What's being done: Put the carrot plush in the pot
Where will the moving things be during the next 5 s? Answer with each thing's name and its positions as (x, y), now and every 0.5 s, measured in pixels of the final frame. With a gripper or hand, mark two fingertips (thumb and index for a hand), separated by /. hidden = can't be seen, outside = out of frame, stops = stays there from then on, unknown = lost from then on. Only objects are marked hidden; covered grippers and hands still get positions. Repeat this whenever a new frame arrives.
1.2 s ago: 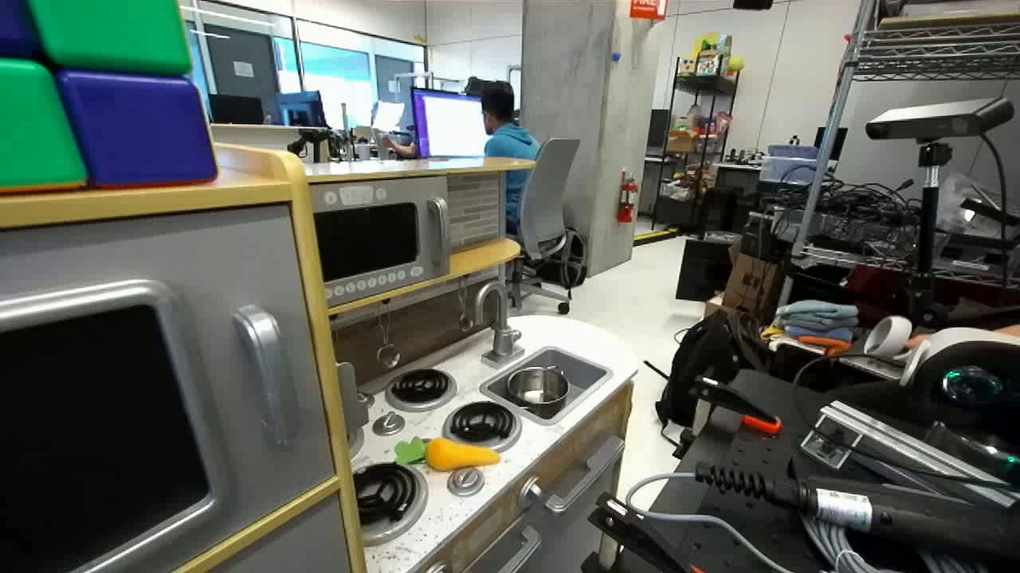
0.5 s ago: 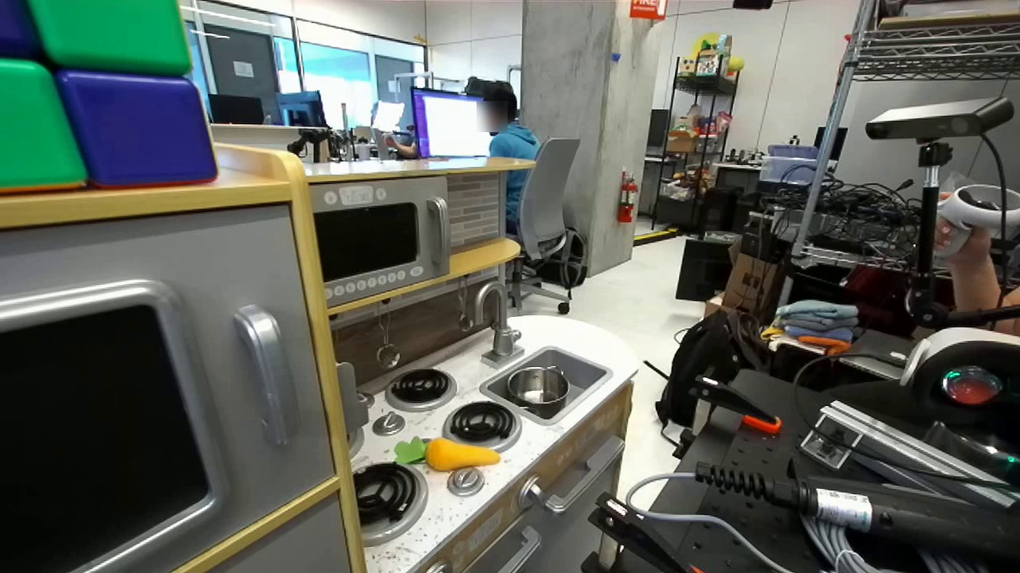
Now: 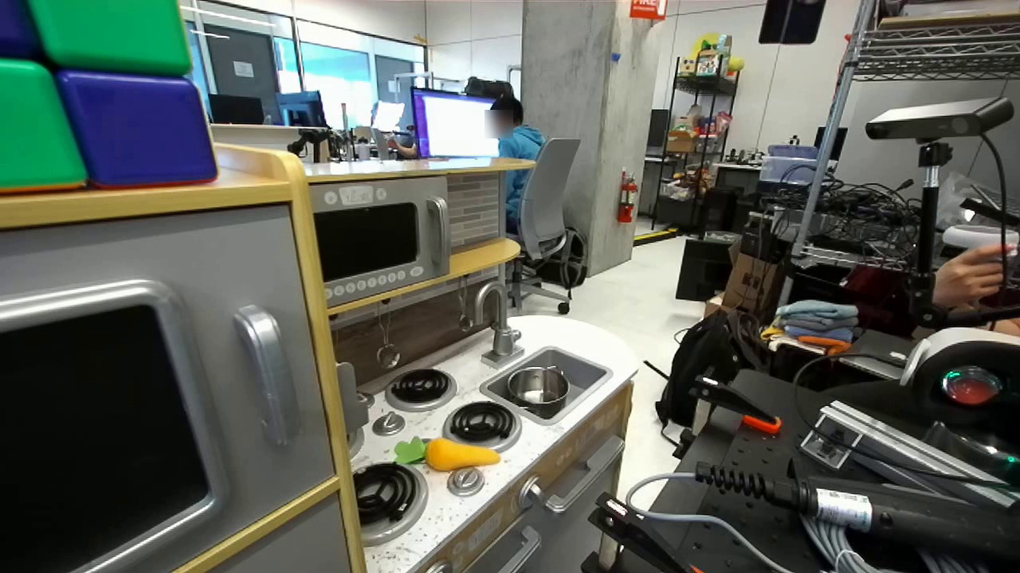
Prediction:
human hand: (979, 250)/(947, 267) (967, 280)/(942, 285) (924, 323)/(902, 335) (875, 378)/(853, 392) (913, 320)/(889, 333) (950, 273)/(926, 286) (928, 308)/(906, 320) (906, 344)/(885, 356) (872, 386)/(848, 399) (871, 366)/(847, 377) (899, 317)/(877, 333)
gripper: (774, 41)/(796, 43) (783, 128)/(848, 131) (773, 142)/(835, 150) (665, 208)/(688, 228) (601, 258)/(600, 284) (603, 261)/(609, 286) (625, 278)/(661, 302) (614, 290)/(649, 316) (556, 360)/(581, 399) (512, 382)/(522, 424) (499, 377)/(503, 417)

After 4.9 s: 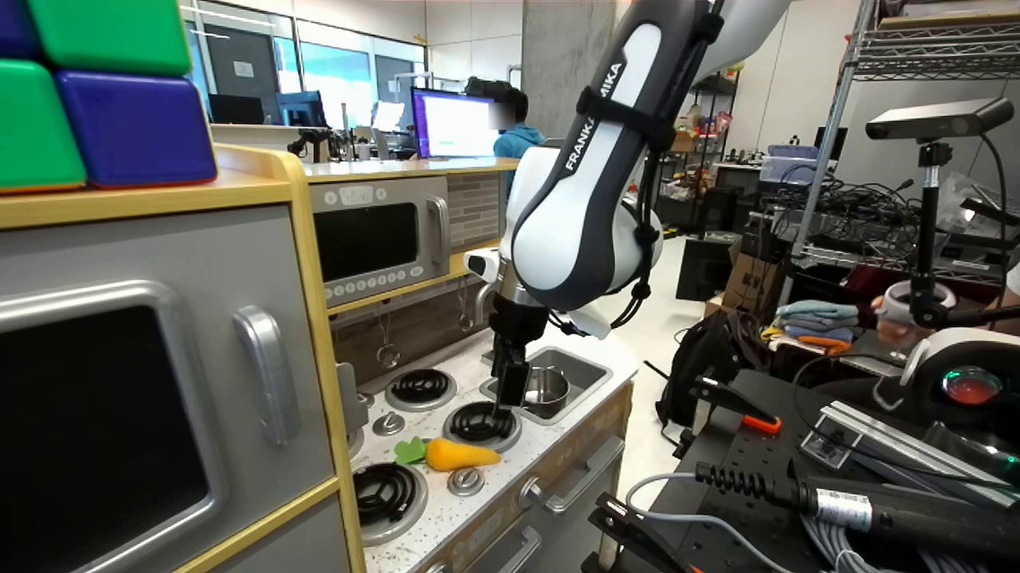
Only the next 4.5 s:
orange carrot plush: (451, 454) (451, 454) (451, 454) (451, 453) (457, 432) (490, 359) (512, 327) (518, 336) (522, 359) (525, 381)
human hand: (902, 309)/(880, 325) (890, 339)/(869, 356) (878, 366)/(857, 384) (884, 357)/(863, 374) (892, 316)/(873, 330) (874, 301)/(852, 313) (856, 328)/(834, 339) (880, 307)/(855, 320) (922, 262)/(894, 277) (964, 217)/(933, 235)
gripper: (498, 377)/(501, 417) (503, 378)/(507, 418) (482, 411)/(482, 456) (446, 444)/(440, 485) (440, 451)/(438, 463) (471, 369)/(471, 369) (500, 323)/(500, 323) (511, 347)/(511, 347) (525, 353)/(512, 363) (517, 330)/(495, 352)

